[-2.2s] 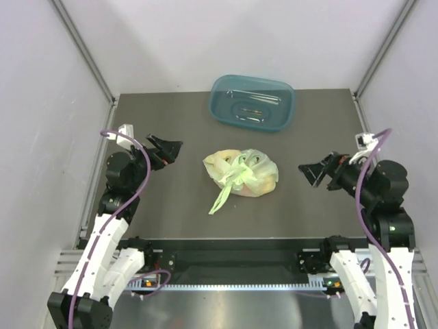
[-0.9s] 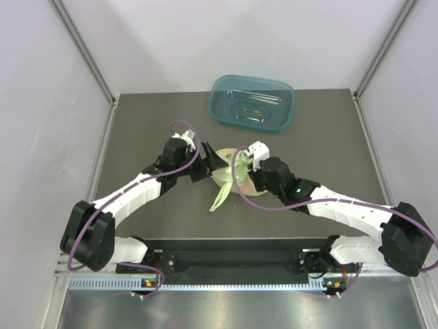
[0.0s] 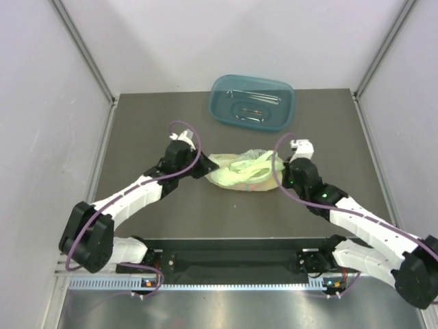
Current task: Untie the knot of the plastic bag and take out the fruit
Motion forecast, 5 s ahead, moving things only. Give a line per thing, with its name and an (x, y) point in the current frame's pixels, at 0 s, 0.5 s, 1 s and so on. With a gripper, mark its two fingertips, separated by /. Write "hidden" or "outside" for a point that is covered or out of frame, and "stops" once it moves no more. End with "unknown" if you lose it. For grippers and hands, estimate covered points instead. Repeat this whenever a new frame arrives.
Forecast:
light green plastic bag: (245, 171) (249, 172) (249, 173) (252, 173) (255, 173) (254, 172) (254, 171) (254, 169) (254, 169) (255, 168) (254, 163)
robot's left gripper: (217, 166)/(217, 166) (213, 167)/(213, 167) (216, 170)/(216, 170) (215, 172)/(215, 172) (215, 176)/(215, 176) (212, 125)/(229, 127) (231, 121)/(248, 126) (254, 137)/(263, 143) (268, 137)/(274, 146) (278, 140)/(282, 146) (277, 131)/(277, 131)
robot's right gripper: (284, 171)/(284, 171) (281, 175)/(304, 174) (266, 174)/(289, 167) (292, 163)/(317, 166) (297, 164)/(305, 165) (291, 165)/(291, 165) (292, 163)/(292, 163) (288, 165)/(293, 165) (286, 167)/(296, 166) stops

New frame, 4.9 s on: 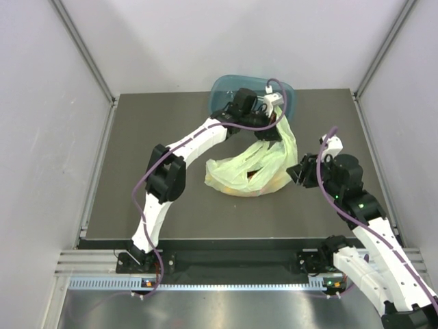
light green plastic bag: (255, 166) (247, 148) (243, 138) (243, 138) (245, 138) (246, 138) (244, 142) (248, 146) (255, 159) (256, 174) (259, 174)
red-orange peach: (253, 180) hidden hidden hidden hidden hidden hidden hidden (257, 167) (259, 181) (260, 179)
yellow banana: hidden hidden (234, 169) (234, 169) (234, 169) (234, 169) hidden hidden (244, 173) (243, 193) (244, 193)
round yellow-orange citrus fruit: hidden hidden hidden hidden (250, 133) (251, 134) hidden (257, 143) (257, 156) (258, 175) hidden
robot's left gripper: (280, 138)/(280, 138) (257, 82)/(257, 82) (237, 69)/(237, 69) (258, 110)/(258, 110) (236, 103)/(257, 111) (222, 120)/(245, 125) (225, 130)/(248, 134) (231, 132)/(231, 132) (245, 163)/(245, 163) (245, 192)/(245, 192) (251, 186)/(251, 186)
robot's right gripper: (289, 169)/(298, 168) (284, 163)/(294, 162) (274, 156)/(287, 155) (262, 158)/(277, 157) (267, 147)/(287, 147) (269, 146)/(269, 146) (263, 150)/(263, 150) (271, 164)/(271, 164) (287, 170)/(287, 170) (287, 171)/(306, 176) (303, 160)/(329, 159)

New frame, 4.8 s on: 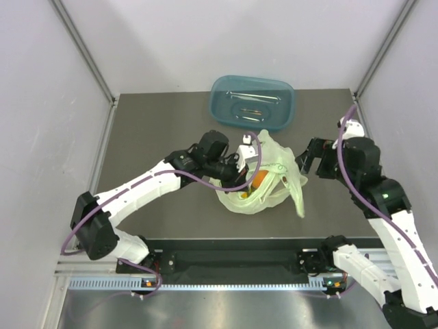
robot's left gripper: (249, 190)/(249, 190) (255, 180)/(255, 180) (258, 173)/(258, 173) (261, 171)/(261, 171) (264, 177)/(264, 177) (266, 175)/(266, 175) (260, 158)/(260, 158) (264, 154)/(264, 154) (259, 154)/(259, 154) (260, 160)/(260, 160) (260, 165)/(260, 165)
robot's right gripper: (298, 158)/(324, 161) (289, 178)/(306, 168) (277, 201)/(287, 195) (274, 182)/(287, 184) (272, 163)/(285, 169) (281, 167)/(281, 167) (276, 197)/(276, 197) (268, 206)/(268, 206) (269, 227)/(270, 202) (285, 169)/(309, 153) (276, 158)/(301, 147)

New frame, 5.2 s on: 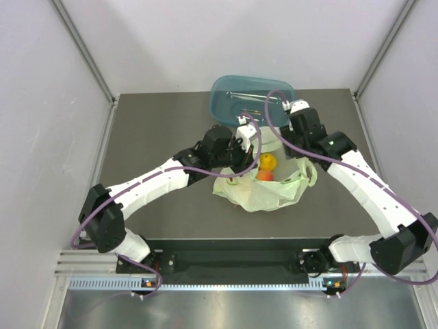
light green plastic bag: (264, 172) (250, 152) (224, 150) (218, 167) (220, 172) (220, 172) (221, 175) (220, 176) (219, 175) stops
red-orange peach: (265, 177) (258, 173) hidden (211, 167) hidden (225, 175) (227, 177) (227, 177) (227, 178) (228, 179) (232, 184)
yellow banana: hidden (240, 173) (211, 163) hidden hidden hidden (210, 185) (212, 193) stops
round yellow-orange citrus fruit: (267, 162) (265, 157) (236, 159) (227, 159) hidden (233, 162) (234, 163) (235, 163) hidden hidden (236, 163)
dark red grapes: hidden hidden hidden (222, 145) hidden hidden hidden hidden (216, 162) stops
robot's left gripper: (256, 164)/(256, 164) (227, 112)/(227, 112) (210, 95)/(210, 95) (226, 167)/(226, 167) (227, 179)/(227, 179) (217, 167)/(217, 167) (204, 172)/(204, 172) (210, 172)/(210, 172) (205, 167)/(205, 167) (204, 170)/(204, 170) (202, 168)/(202, 168)
robot's right gripper: (290, 149)/(303, 145) (279, 134)/(279, 134) (258, 133)/(258, 133) (268, 158)/(268, 158) (281, 150)/(281, 150) (282, 135)/(282, 134) (261, 173)/(282, 161) (230, 203)/(240, 193) (219, 183)/(237, 173) (218, 176)/(231, 170) (228, 184)/(238, 176)

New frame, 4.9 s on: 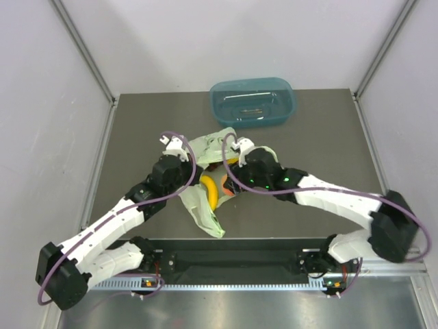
red-orange peach: (231, 184) (241, 168) (253, 139) (265, 110) (276, 113) (279, 114) stops
yellow banana: (211, 192) (211, 190) (211, 190) (211, 190) (211, 191) (211, 192) (211, 193) (211, 193) (213, 195) (236, 195) (252, 168)
robot's right gripper: (227, 183)/(238, 176) (248, 135)/(257, 127) (248, 89)/(261, 88) (254, 101)/(273, 100) (273, 82)/(300, 79) (242, 182)/(248, 177) (218, 193)/(229, 188) (204, 192)/(221, 186) (211, 191)/(218, 189) (239, 191)/(246, 188) (252, 190)/(258, 185)

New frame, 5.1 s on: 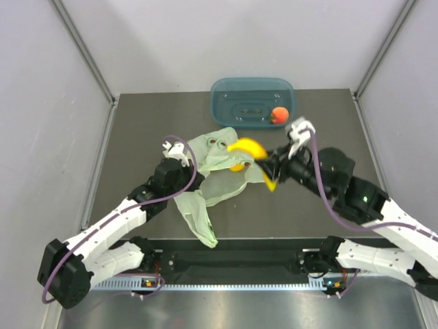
yellow banana: (257, 160) (258, 95) (259, 106) (262, 114) stops
round yellow-orange citrus fruit: (236, 163) (236, 163) (236, 163) (236, 163) (236, 163) hidden hidden hidden (239, 176) (243, 184) (253, 119)
robot's left gripper: (203, 177)/(203, 177) (204, 177)/(204, 177) (205, 175)/(205, 175) (205, 176)/(205, 176) (210, 173)/(210, 173) (214, 160)/(214, 160) (213, 160)/(213, 160) (213, 163)/(213, 163) (213, 165)/(213, 165) stops
robot's right gripper: (257, 158)/(264, 153) (259, 91)/(267, 91) (259, 104)/(267, 104) (258, 101)/(277, 100) (254, 139)/(272, 128) (224, 184)/(238, 173) (227, 161)/(245, 156) (231, 154)/(240, 152) (232, 173)/(241, 168) (240, 182)/(240, 172) (254, 90)/(266, 90)

